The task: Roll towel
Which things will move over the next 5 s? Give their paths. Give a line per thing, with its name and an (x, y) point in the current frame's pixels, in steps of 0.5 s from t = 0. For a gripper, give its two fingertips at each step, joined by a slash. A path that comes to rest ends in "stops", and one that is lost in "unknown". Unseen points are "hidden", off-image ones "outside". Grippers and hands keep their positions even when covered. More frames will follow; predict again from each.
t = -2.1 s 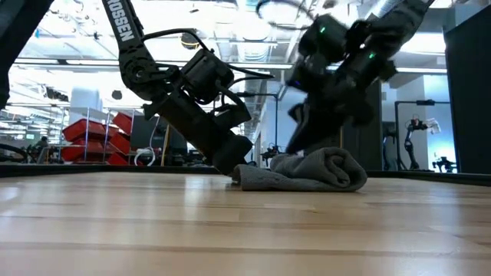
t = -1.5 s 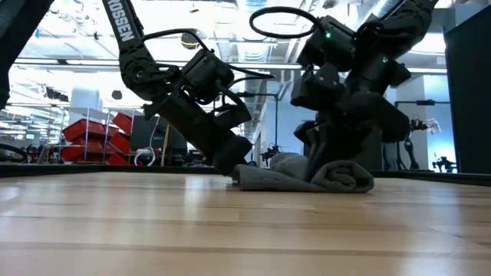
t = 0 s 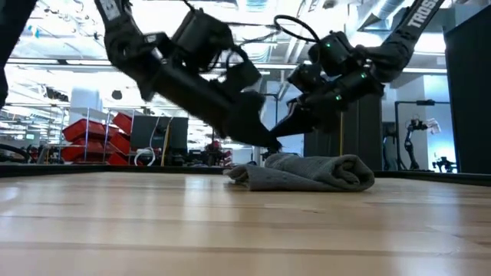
grey towel: (302, 174) (301, 173) (292, 172) (276, 172) (277, 172) (279, 172) (279, 171) (278, 171) (278, 171) (275, 170) (271, 168)
left gripper: (282, 148)/(280, 146) (284, 177)/(281, 175) (273, 168)/(270, 167) (268, 149)/(265, 148) (286, 166)/(283, 164) (290, 175)/(287, 173) stops
right gripper: (269, 136)/(267, 134) (276, 159)/(274, 156) (282, 167)/(280, 165) (289, 151)/(286, 148) (296, 164)/(293, 161) (314, 170)/(309, 167) (315, 164)/(311, 161) (314, 159)/(311, 156) (318, 164)/(314, 161) stops

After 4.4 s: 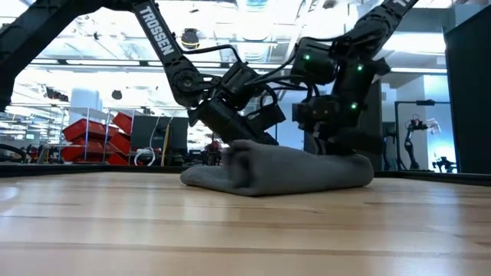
grey towel: (276, 170) (272, 168) (261, 168) (256, 168) (256, 170) (257, 171) (259, 172) (263, 172) (266, 172) (272, 173) (274, 174)
left gripper: (288, 175)/(285, 173) (287, 175)/(284, 173) (273, 165)/(270, 164) (236, 170)/(233, 168) (224, 176)/(220, 174) (220, 176)/(217, 175) (226, 177)/(222, 176) (235, 179)/(231, 177) (244, 180)/(241, 178) (255, 181)/(252, 179) (259, 181)/(256, 178)
right gripper: (323, 168)/(318, 165) (321, 165)/(316, 162) (291, 149)/(288, 146) (252, 141)/(248, 137) (259, 163)/(239, 153) (261, 166)/(240, 155) (265, 166)/(245, 154) (270, 164)/(250, 153) (276, 163)/(255, 152) (285, 163)/(260, 152) (293, 164)/(267, 153)

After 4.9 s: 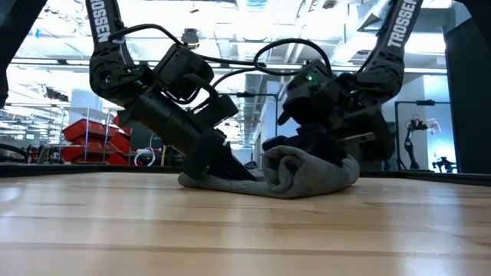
left gripper: (257, 181)/(254, 179) (272, 178)/(267, 174) (287, 174)/(280, 169) (304, 173)/(292, 167) (305, 167)/(295, 162) (306, 162)/(298, 158) (302, 165)/(294, 161) (294, 172)/(286, 168) (308, 160)/(301, 156) (322, 150)/(315, 148) (310, 170)/(302, 167)
right gripper: (293, 164)/(267, 153) (293, 165)/(269, 154) (292, 165)/(272, 155) (292, 166)/(274, 156) (296, 166)/(278, 156) (301, 167)/(281, 156) (303, 167)/(284, 156) (302, 167)/(284, 156) (302, 167)/(288, 158) (302, 167)/(292, 159) (311, 170)/(300, 163)

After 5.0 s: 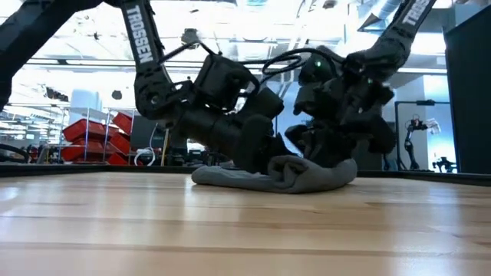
grey towel: (278, 176) (284, 174) (294, 174) (296, 173) (296, 173) (300, 173) (307, 174) (310, 174) (310, 173) (309, 173) (301, 172)
right gripper: (311, 170)/(300, 163) (320, 169)/(311, 165) (333, 169)/(324, 165) (330, 148)/(326, 145) (327, 151)/(323, 147) (335, 158)/(331, 155) (351, 165)/(346, 162) (366, 167)/(361, 163) (367, 165)/(361, 161) (355, 160)/(350, 157) (336, 141)/(333, 138)

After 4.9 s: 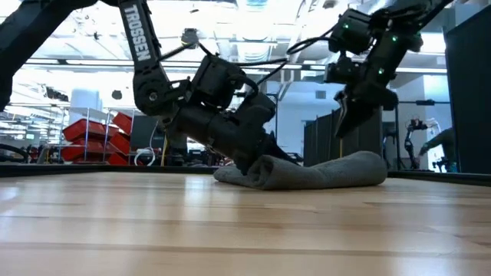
left gripper: (302, 168)/(298, 165) (317, 162)/(313, 160) (324, 165)/(321, 163) (322, 175)/(319, 173) (324, 175)/(321, 173) (327, 174)/(324, 172) (326, 174)/(323, 172) (320, 168)/(317, 167) (302, 145)/(300, 143) (290, 159)/(281, 157) (297, 163)/(287, 162)
right gripper: (338, 139)/(335, 136) (328, 152)/(325, 149) (328, 165)/(324, 162) (339, 174)/(335, 171) (346, 174)/(342, 171) (354, 173)/(350, 170) (352, 170)/(347, 167) (341, 168)/(337, 165) stops

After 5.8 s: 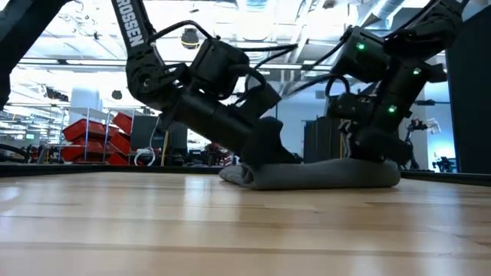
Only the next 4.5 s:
grey towel: (309, 175) (314, 174) (315, 176) (323, 175) (328, 174) (328, 175) (326, 176) (312, 176) (298, 178) (285, 180)
left gripper: (308, 169)/(298, 169) (307, 170)/(295, 172) (308, 170)/(296, 172) (308, 170)/(297, 172) (308, 170)/(298, 172) (308, 170)/(298, 172) (305, 171)/(295, 172) (286, 173)/(276, 172) (264, 164)/(256, 161) (242, 143)/(239, 140)
right gripper: (347, 170)/(342, 167) (327, 148)/(323, 144) (354, 176)/(350, 172) (374, 168)/(369, 164) (378, 157)/(374, 153) (335, 141)/(331, 136) (332, 173)/(324, 166) (337, 173)/(325, 165) (337, 171)/(321, 163) (331, 169)/(310, 159)

